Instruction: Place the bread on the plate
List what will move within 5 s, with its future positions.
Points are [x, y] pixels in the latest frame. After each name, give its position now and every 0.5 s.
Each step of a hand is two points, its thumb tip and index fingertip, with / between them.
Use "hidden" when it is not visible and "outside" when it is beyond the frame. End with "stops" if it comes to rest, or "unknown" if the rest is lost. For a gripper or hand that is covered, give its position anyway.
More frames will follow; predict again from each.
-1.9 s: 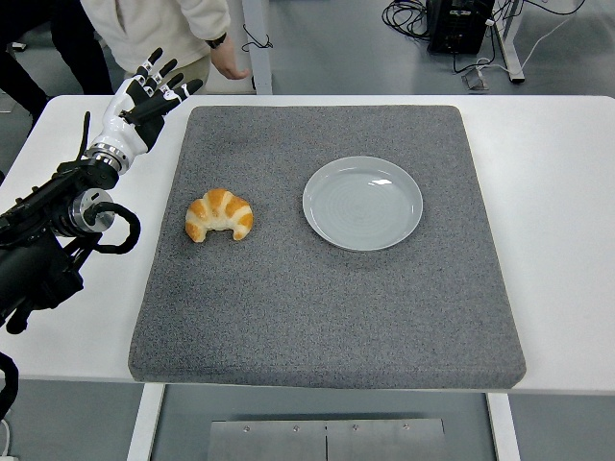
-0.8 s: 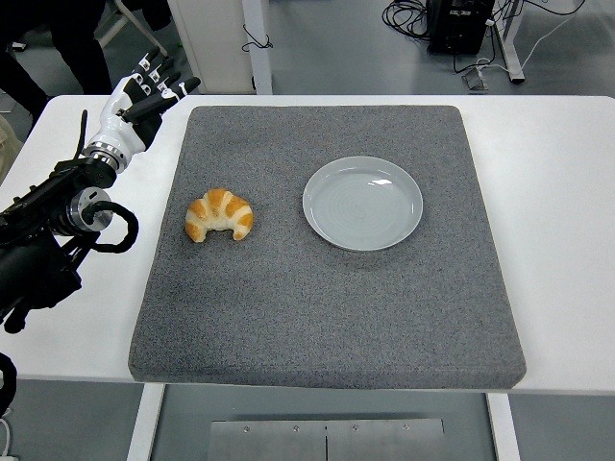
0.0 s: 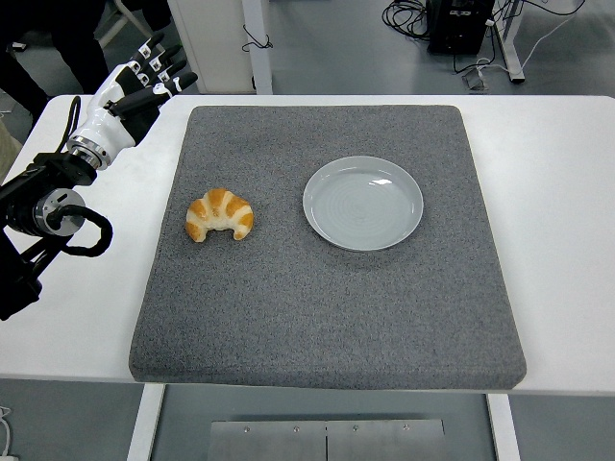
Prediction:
white and black robot hand: [195, 77]/[161, 36] [208, 98]/[179, 38] [222, 156]/[200, 69] [232, 216]/[223, 126] [233, 233]/[226, 149] [216, 242]/[217, 156] [210, 234]/[214, 149] [209, 236]/[213, 152] [215, 235]/[218, 152] [224, 234]/[226, 155] [225, 231]/[231, 173]

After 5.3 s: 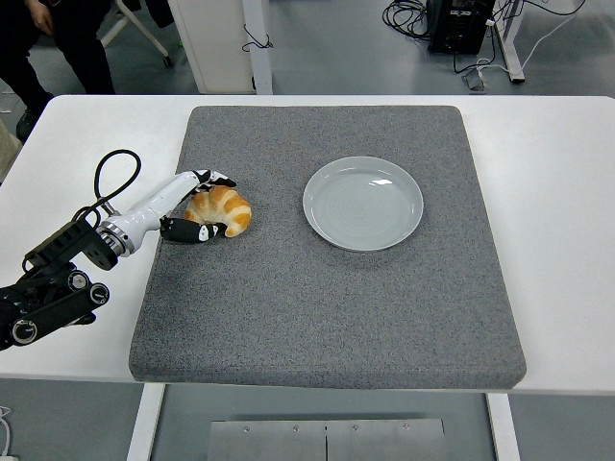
croissant: [218, 211] [220, 193] [201, 129] [190, 60] [217, 30] [301, 49] [357, 87] [379, 130] [379, 165] [370, 191] [360, 204]
white and black robot hand: [225, 229]/[234, 184] [226, 209]/[238, 169] [209, 147]/[222, 103] [197, 80]/[212, 32] [224, 51]/[241, 3] [305, 70]/[331, 20] [360, 106]/[389, 62] [381, 147]/[410, 108] [381, 180]/[408, 145] [371, 205]/[398, 173] [361, 218]/[386, 187]

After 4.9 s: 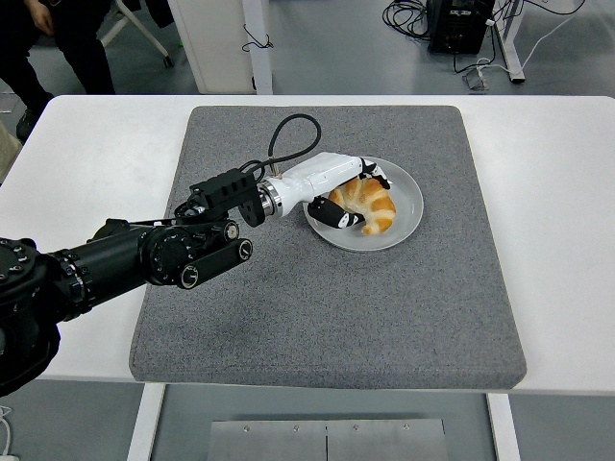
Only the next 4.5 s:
white and black robot hand: [363, 218]/[388, 187] [354, 218]/[379, 186] [354, 221]/[378, 189] [355, 220]/[383, 168] [351, 221]/[385, 141] [344, 175]/[376, 84] [320, 93]/[320, 20] [262, 34]/[225, 0] [211, 42]/[169, 11] [208, 60]/[169, 30]

